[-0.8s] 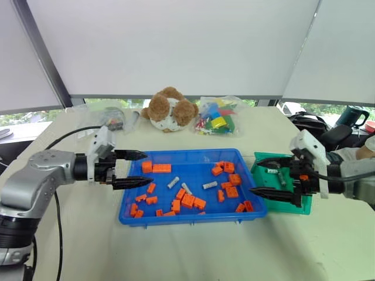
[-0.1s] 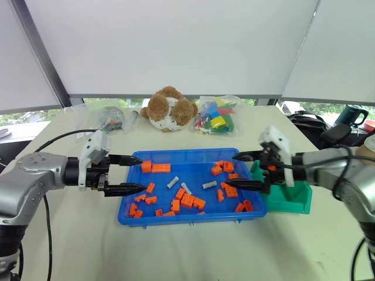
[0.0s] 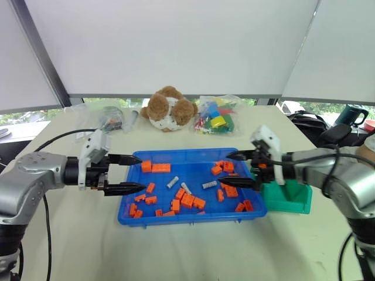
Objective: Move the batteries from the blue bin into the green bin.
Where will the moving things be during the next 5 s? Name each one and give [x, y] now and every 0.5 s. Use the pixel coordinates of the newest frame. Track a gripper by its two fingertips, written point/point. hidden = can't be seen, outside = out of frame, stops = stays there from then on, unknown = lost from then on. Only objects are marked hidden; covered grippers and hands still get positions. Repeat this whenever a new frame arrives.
grey battery: [173, 182] [171, 181] [170, 181] [171, 181] [207, 179] [266, 176] hidden hidden hidden hidden hidden
grey battery: [186, 188] [186, 188] hidden hidden hidden [185, 187] [185, 187] [186, 187] [186, 187] [186, 185] [208, 179]
left gripper: [142, 160]/[146, 187] [141, 155]/[145, 180] [141, 153]/[147, 177] [143, 153]/[149, 178] [149, 155]/[154, 179] [156, 156]/[160, 181] stops
right gripper: [226, 156]/[217, 179] [187, 168]/[180, 183] [169, 174]/[160, 186] [169, 177]/[160, 187] [205, 177]/[198, 183] [265, 173]/[260, 177] [267, 171]/[248, 180] [229, 173]/[214, 185] [196, 175]/[186, 190] [191, 177]/[183, 188] [209, 177]/[206, 184]

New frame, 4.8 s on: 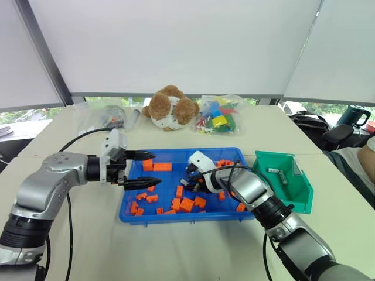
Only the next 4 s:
grey battery: [186, 183] [241, 173] [284, 169] [281, 190] [281, 190] hidden hidden [281, 190] [284, 188]
grey battery: hidden hidden [209, 184] [209, 184] [209, 184] [210, 184] [239, 181] [268, 179] [275, 194]
left gripper: [156, 156]/[162, 181] [157, 154]/[163, 179] [159, 154]/[164, 178] [160, 154]/[165, 179] [159, 154]/[165, 178] [158, 155]/[163, 180] [161, 155]/[167, 180] [164, 155]/[170, 180] [166, 155]/[172, 180]
right gripper: [188, 180]/[183, 187] [241, 173]/[240, 180] [280, 162]/[278, 170] [257, 144]/[240, 161] [212, 165]/[208, 189] [207, 173]/[206, 194] [238, 173]/[236, 186] [269, 173]/[265, 178] [287, 170]/[275, 178]

